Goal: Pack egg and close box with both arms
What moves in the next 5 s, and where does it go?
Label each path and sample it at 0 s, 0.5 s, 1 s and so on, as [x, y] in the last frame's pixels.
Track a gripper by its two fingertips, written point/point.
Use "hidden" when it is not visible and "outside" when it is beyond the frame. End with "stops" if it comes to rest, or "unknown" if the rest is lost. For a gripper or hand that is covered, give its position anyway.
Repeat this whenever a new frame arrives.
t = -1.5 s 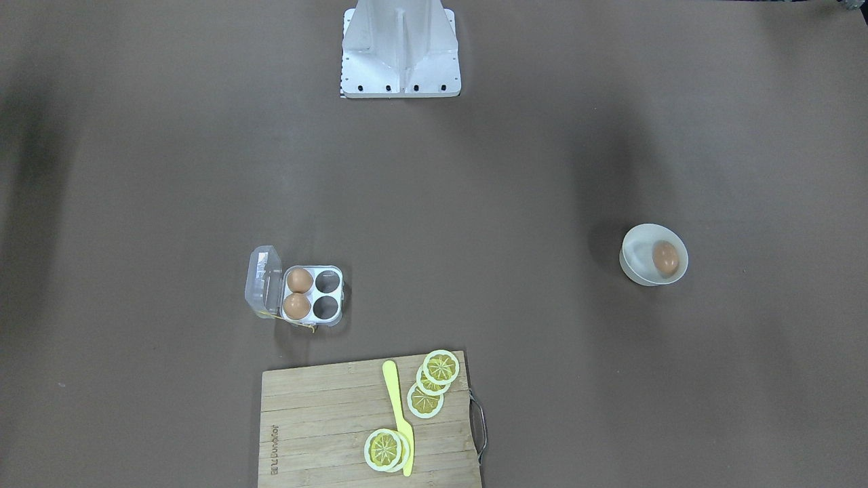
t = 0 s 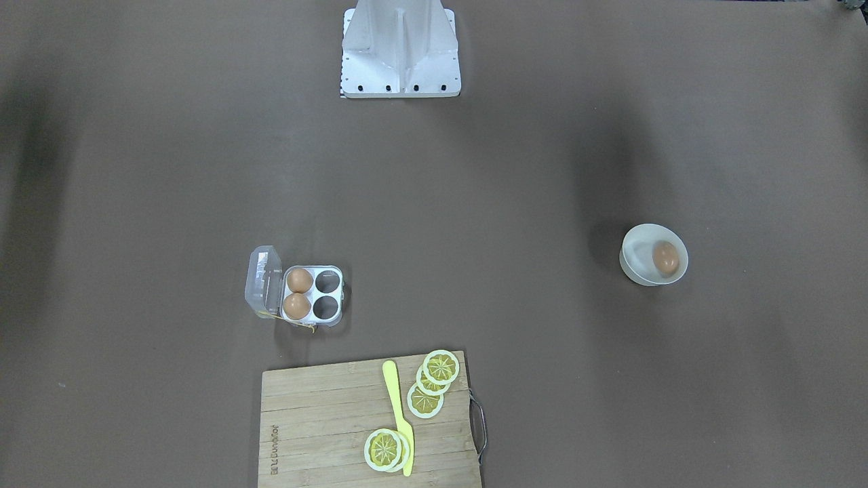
robot's left gripper: outside outside outside outside outside [860, 233]/[797, 226] [768, 250]/[709, 246] [713, 254]/[661, 256] [694, 261]/[649, 264] [682, 260]/[643, 263] [682, 258]/[645, 260]

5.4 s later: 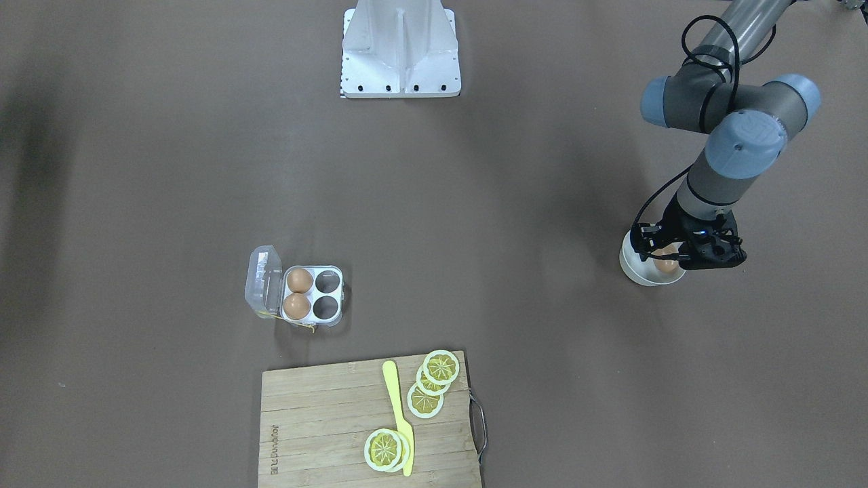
brown egg: [666, 258] [668, 259] [665, 258] [658, 255] [649, 251] [648, 252] [643, 254] [619, 260] [596, 266] [556, 271] [470, 276]
robot's left gripper: [679, 256]/[642, 258] [681, 252]/[645, 254] [679, 251]/[642, 253] [671, 251]/[634, 253] [667, 253]/[631, 255] [667, 254]/[631, 255] [658, 252]/[632, 253] [669, 250]/[644, 251] [672, 258]/[646, 260] [555, 267]/[530, 271] [448, 278]/[423, 281]

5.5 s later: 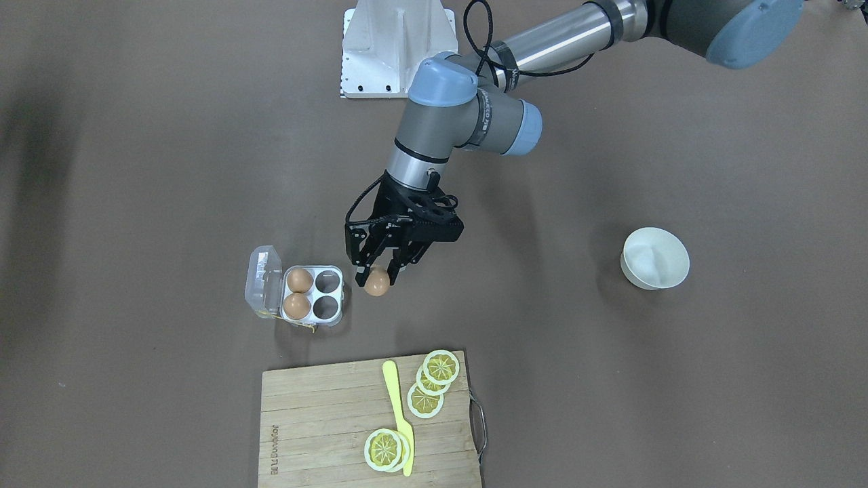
brown egg: [377, 282] [360, 285] [343, 288] [334, 292] [328, 296] [323, 301] stops
robot's left gripper: [386, 284]/[360, 284] [361, 289]/[334, 287] [350, 288]/[323, 286] [346, 295]/[319, 293] [343, 290]/[317, 288] [344, 287]/[312, 284] [348, 279]/[297, 274] [389, 294]/[337, 294] [484, 270]/[431, 269] [557, 256]/[500, 254] [600, 261]/[543, 259]
robot's right gripper: outside outside outside outside outside outside outside outside outside [66, 239]/[55, 242] [157, 265]/[157, 265]

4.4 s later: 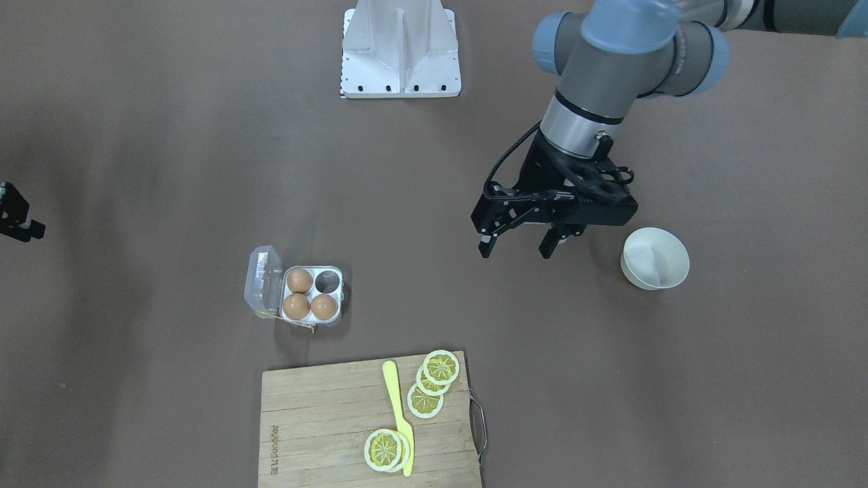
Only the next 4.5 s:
robot's left gripper: [541, 256]/[485, 254] [592, 259]/[535, 257] [612, 263]/[555, 261] [616, 264]/[559, 263] [630, 268]/[574, 267] [677, 273]/[620, 270] [781, 279]/[720, 274] outside/[835, 265] outside outside
robot's right gripper: [48, 232]/[27, 238] [135, 258]/[135, 258] [212, 276]/[212, 276] [249, 287]/[249, 287] [322, 277]/[322, 277] [390, 264]/[377, 265] [303, 272]/[252, 275] [77, 259]/[8, 268] outside outside

